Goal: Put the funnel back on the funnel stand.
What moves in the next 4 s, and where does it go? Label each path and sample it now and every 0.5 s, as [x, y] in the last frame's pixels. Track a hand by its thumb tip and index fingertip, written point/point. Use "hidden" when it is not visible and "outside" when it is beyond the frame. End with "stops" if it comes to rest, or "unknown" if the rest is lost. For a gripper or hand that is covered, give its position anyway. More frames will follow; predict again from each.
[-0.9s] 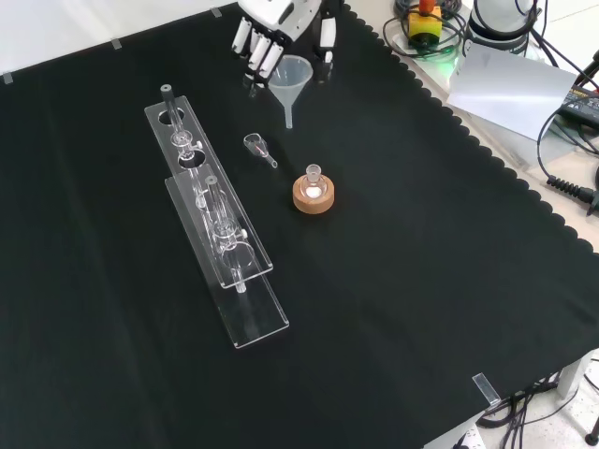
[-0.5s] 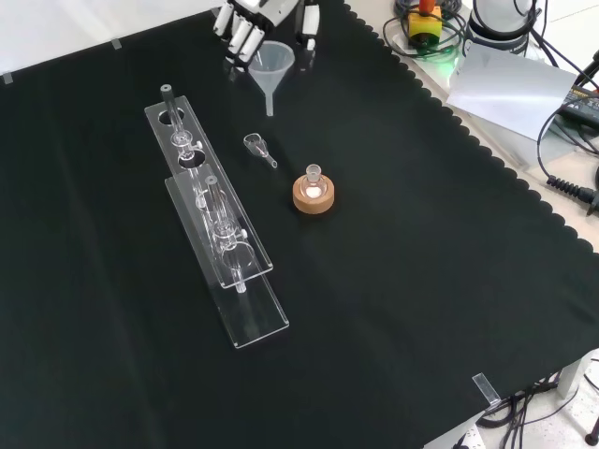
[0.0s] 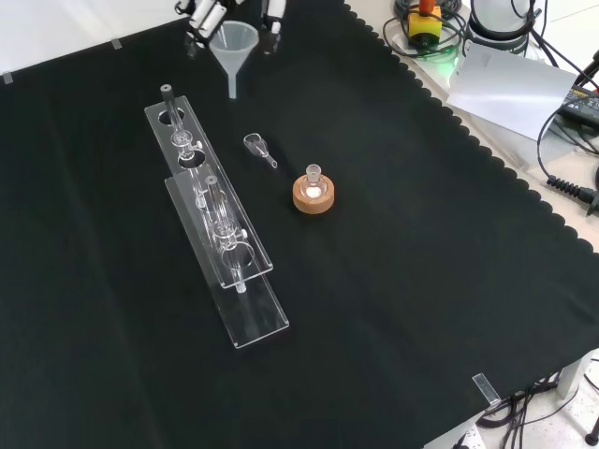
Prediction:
translucent plastic funnel: [233, 50] [189, 39] [161, 51] [160, 65] [162, 74] [165, 85] [165, 98] [165, 104] [167, 104]
white five-fingered robot hand: [267, 52]/[192, 57] [225, 47]/[144, 44] [197, 58]/[116, 59] [196, 72]/[116, 77] [197, 80]/[120, 88] [200, 91]/[124, 99] [203, 92]/[124, 99] [214, 79]/[131, 83] [225, 67]/[138, 69]

